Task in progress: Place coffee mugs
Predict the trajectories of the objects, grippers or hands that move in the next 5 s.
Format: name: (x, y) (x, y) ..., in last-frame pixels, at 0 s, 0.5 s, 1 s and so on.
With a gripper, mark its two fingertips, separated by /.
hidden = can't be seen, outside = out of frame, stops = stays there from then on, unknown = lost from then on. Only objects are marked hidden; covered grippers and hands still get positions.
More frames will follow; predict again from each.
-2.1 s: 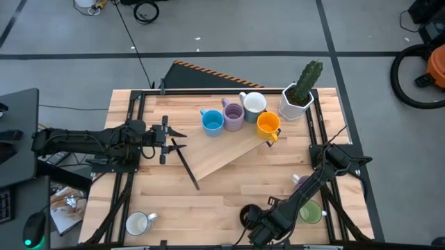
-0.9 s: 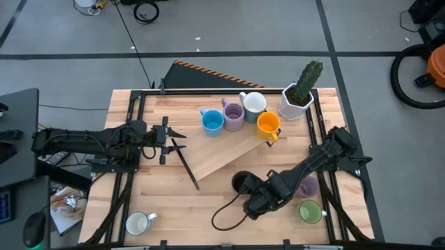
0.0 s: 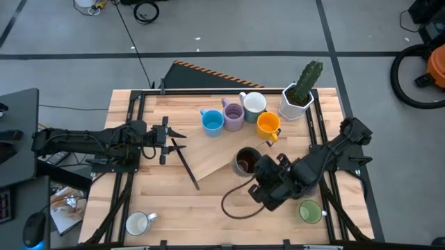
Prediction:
dark gray mug: (247, 162) (244, 143) (246, 136) stops
robot's right gripper: (255, 175)/(257, 173) (252, 157)/(254, 156) (253, 151)/(255, 150) (256, 148)/(258, 147) (256, 149)/(258, 148) (252, 148)/(254, 147) (252, 149)/(254, 148) (253, 149)/(255, 148) (252, 150)/(255, 148) (251, 150)/(256, 146) (254, 150)/(261, 145)

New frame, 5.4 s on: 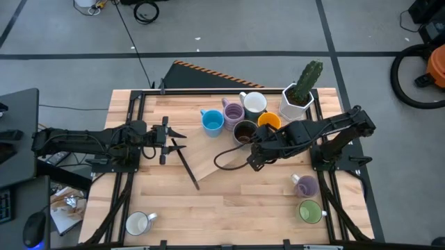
robot's left gripper: (187, 138)/(186, 145) (187, 138)/(186, 145) (187, 138)/(186, 146) (187, 138)/(186, 145) (187, 136)/(187, 144) (183, 147)/(181, 155) (171, 176)/(169, 184) (162, 195)/(163, 202) (160, 207)/(162, 213) (163, 212)/(165, 216) (164, 210)/(167, 215)
robot's right gripper: (255, 154)/(263, 147) (265, 152)/(274, 145) (273, 146)/(282, 139) (283, 164)/(291, 157) (274, 158)/(279, 148) (269, 151)/(273, 140) (262, 160)/(265, 151) (245, 175)/(245, 167) (238, 171)/(238, 163) stops

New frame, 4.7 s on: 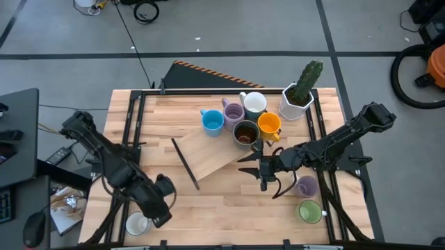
white mug with blue pattern: (140, 223) (140, 223) (140, 223) (139, 223) (139, 222) (153, 214) (169, 209) (183, 204) (193, 183) (193, 156) (189, 150)
robot's left gripper: (163, 211)/(166, 216) (163, 210)/(167, 218) (157, 211)/(160, 219) (151, 214)/(154, 222) (152, 216)/(153, 219) (168, 211)/(168, 214) (185, 208)/(185, 210) (199, 206)/(198, 209) (207, 177)/(207, 180) (203, 140)/(205, 142) (200, 140)/(201, 142)
robot's right gripper: (238, 169)/(237, 161) (238, 170)/(237, 163) (238, 170)/(237, 162) (238, 172)/(237, 165) (238, 172)/(237, 165) (239, 169)/(239, 162) (246, 173)/(247, 165) (252, 178)/(252, 170) stops

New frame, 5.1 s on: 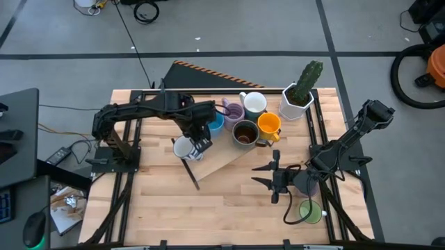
robot's left gripper: (200, 140)/(201, 142) (201, 141)/(203, 143) (201, 139)/(205, 144) (203, 135)/(206, 141) (203, 131)/(207, 138) (203, 130)/(206, 136) (202, 127)/(205, 134) (202, 127)/(204, 134) (201, 123)/(204, 130) (195, 131)/(194, 140) (194, 155)/(192, 164)

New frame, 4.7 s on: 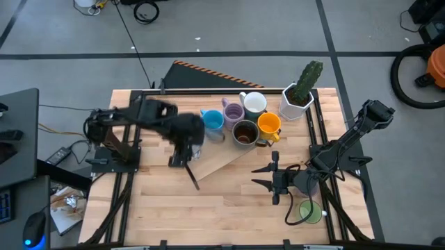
white mug with blue pattern: (190, 147) (190, 144) (190, 142) (190, 141) (189, 140) stops
robot's left gripper: (195, 144)/(193, 153) (195, 155)/(193, 164) (192, 151)/(190, 160) (192, 152)/(191, 154) (193, 149)/(193, 149) (193, 143)/(193, 143) (195, 140)/(198, 145) (197, 138)/(200, 144) (188, 117)/(190, 124) (181, 128)/(182, 134) (177, 134)/(178, 141)

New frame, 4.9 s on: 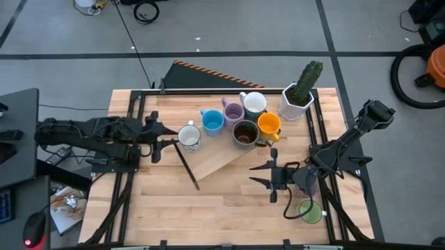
robot's left gripper: (179, 134)/(179, 140) (173, 132)/(173, 139) (172, 136)/(172, 142) (169, 141)/(169, 148) (168, 138)/(168, 144) (168, 135)/(169, 141) (168, 135)/(169, 141) (169, 133)/(169, 140) (168, 131)/(169, 137) (169, 131)/(170, 137) (169, 134)/(170, 141)
robot's right gripper: (249, 177)/(249, 169) (241, 162)/(242, 155) (241, 161)/(242, 153) (225, 160)/(226, 153) (204, 157)/(205, 150) (200, 156)/(202, 149) (201, 158)/(202, 151) (202, 154)/(203, 147) (217, 149)/(218, 141) (232, 138)/(234, 130) (230, 140)/(232, 132)

